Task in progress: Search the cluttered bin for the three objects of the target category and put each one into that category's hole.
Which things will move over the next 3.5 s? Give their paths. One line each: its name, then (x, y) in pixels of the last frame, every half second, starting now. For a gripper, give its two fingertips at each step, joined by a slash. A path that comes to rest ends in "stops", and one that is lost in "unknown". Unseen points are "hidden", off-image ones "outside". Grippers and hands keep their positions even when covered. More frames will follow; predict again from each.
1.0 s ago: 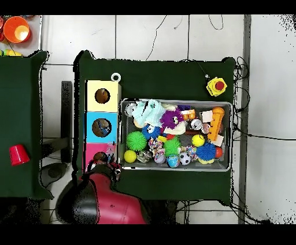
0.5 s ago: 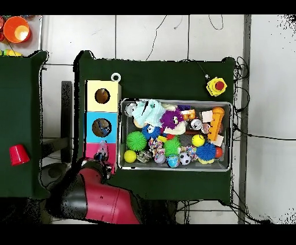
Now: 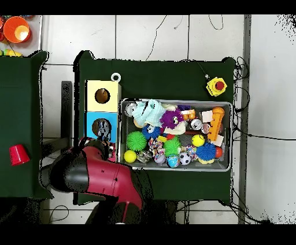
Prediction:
crumpled translucent plastic piece: (105, 128) (103, 117) (101, 117) (102, 118) (102, 119) (103, 124) hidden (104, 125)
robot gripper: (100, 132)/(108, 133) (99, 121)/(106, 122) (97, 121)/(105, 122) (98, 121)/(105, 122) (98, 121)/(106, 122) (92, 123)/(110, 125) (88, 123)/(112, 127) (111, 119)/(136, 124)

